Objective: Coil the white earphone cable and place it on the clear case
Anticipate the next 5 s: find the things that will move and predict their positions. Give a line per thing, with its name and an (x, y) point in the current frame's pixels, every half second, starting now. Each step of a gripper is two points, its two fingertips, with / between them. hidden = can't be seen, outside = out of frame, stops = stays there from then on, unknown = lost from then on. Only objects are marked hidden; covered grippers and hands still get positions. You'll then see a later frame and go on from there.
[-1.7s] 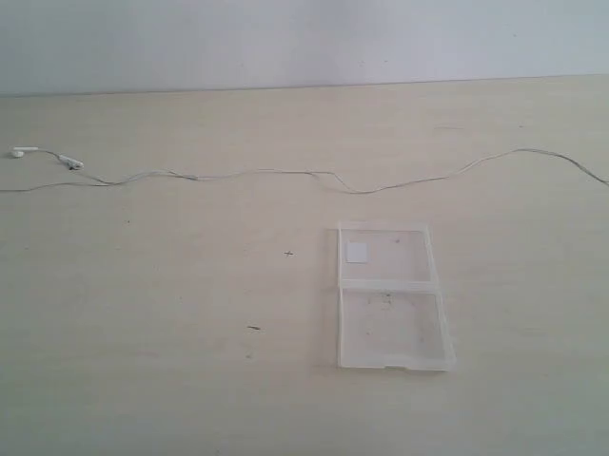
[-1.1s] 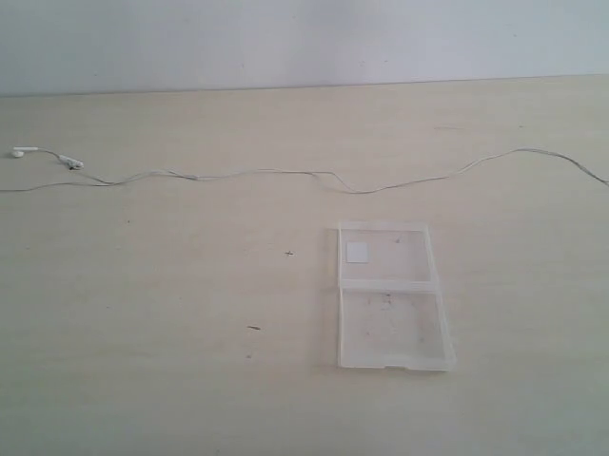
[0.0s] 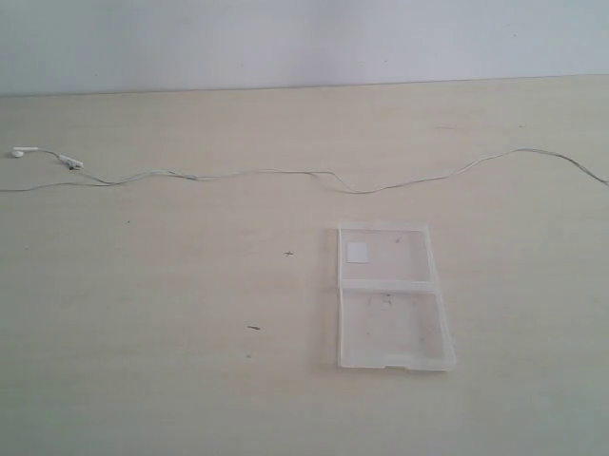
robot's right gripper: outside outside outside outside (430, 56)/(430, 55) (346, 124)/(346, 124) (349, 133)/(349, 133) (356, 146)/(362, 136) (327, 160)/(339, 134) (330, 194)/(338, 167) (336, 195)/(343, 166)

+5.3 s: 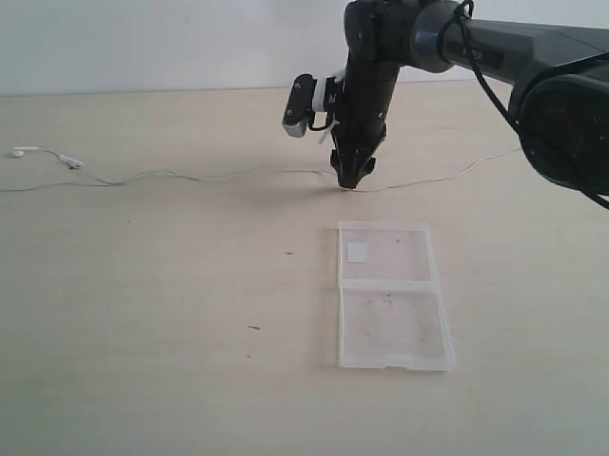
white earphone cable: (274, 171) (274, 171) (274, 171) (271, 165) (262, 150) (249, 119) (247, 106) (249, 103) (297, 123) (287, 136) (283, 141)
robot's right gripper: (346, 186)/(353, 156) (335, 176)/(345, 147) (330, 184)/(340, 156) (330, 191)/(340, 167) (334, 172)/(334, 171) (338, 64)/(338, 63) outside outside outside outside outside

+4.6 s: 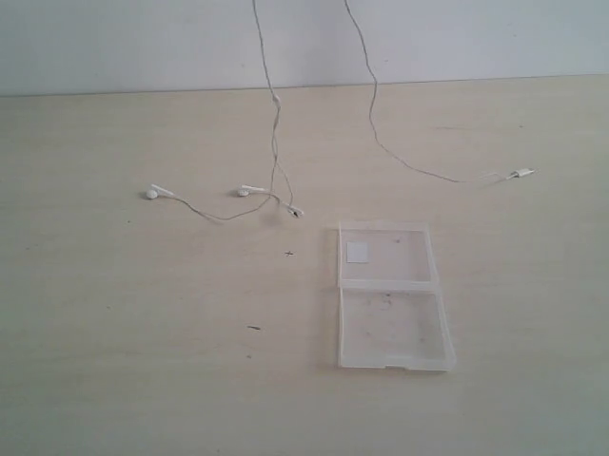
white earphone cable: (282, 138) (284, 142) (285, 146) (263, 134) (271, 132) (283, 131) (296, 128) (296, 123) (307, 128) (319, 136) (328, 137)
robot's left gripper: outside outside outside outside outside (100, 72)/(116, 81) (217, 62)/(265, 122) (240, 78)/(285, 129) (275, 67)/(320, 118) (279, 59)/(330, 107) (329, 71)/(386, 108)

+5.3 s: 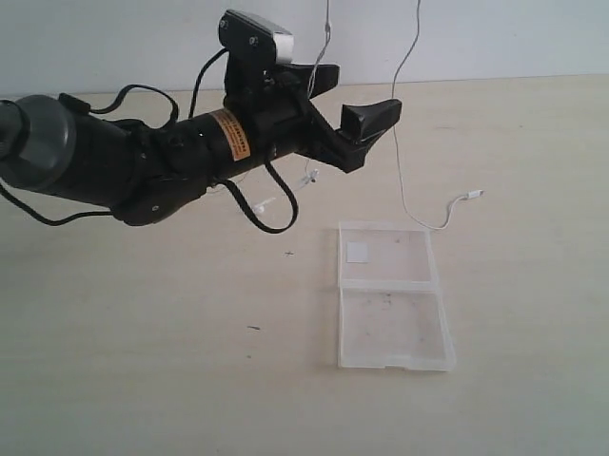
white earphone cable: (343, 133) (362, 138) (362, 140) (362, 140) (363, 140) (364, 140) (361, 141) (355, 143) (354, 143) (357, 148) (364, 143)
robot's left gripper: (345, 78)/(403, 112) (368, 96)/(428, 123) (369, 92)/(429, 116) (369, 103)/(428, 127) (363, 100)/(423, 119) (392, 96)/(418, 107) (395, 88)/(422, 98) (382, 78)/(428, 93) (398, 83)/(411, 88) (386, 87)/(416, 100) (393, 116)/(393, 117)

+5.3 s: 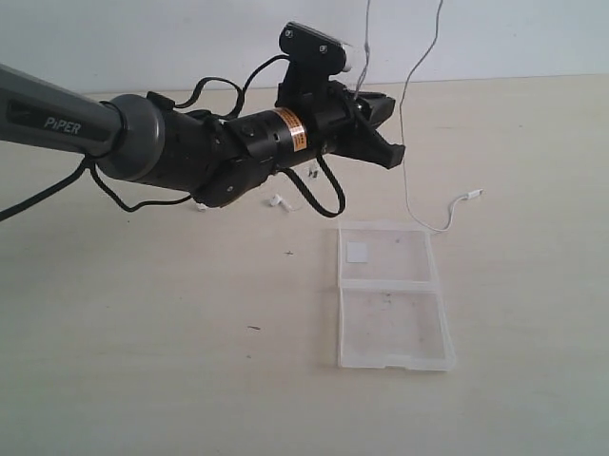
white earphone cable: (368, 140) (363, 139) (370, 139) (396, 141) (422, 142) (392, 152) (385, 155) (385, 161) stops
robot's left gripper: (386, 104)/(396, 109) (368, 117)/(403, 137) (360, 98)/(395, 126) (279, 102)/(298, 118) (282, 78)/(297, 91) (277, 58)/(312, 90) (348, 71)/(395, 110) (392, 40)/(450, 69) (411, 58)/(470, 83) (416, 60)/(472, 82) (410, 63)/(464, 80)

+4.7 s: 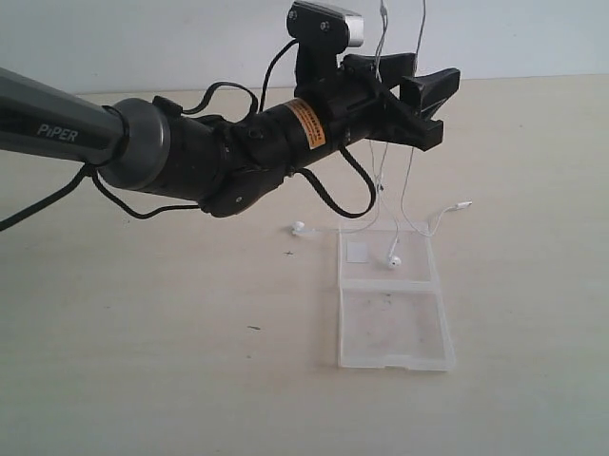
white earphone cable: (386, 165) (384, 162) (386, 166) (393, 168) (394, 163) (405, 120) (371, 112) (324, 114) (300, 129) (300, 129) (291, 119)
robot's left gripper: (419, 62)/(462, 78) (409, 63)/(463, 81) (404, 92)/(455, 111) (412, 92)/(455, 108) (426, 101)/(427, 101) (426, 78)/(426, 78) (371, 35)/(371, 36) outside (340, 4)/(340, 4) outside outside
robot's right gripper: outside outside outside outside outside outside outside (460, 86)/(479, 80) (428, 81)/(519, 57) (343, 110)/(431, 61) (287, 118)/(368, 73)

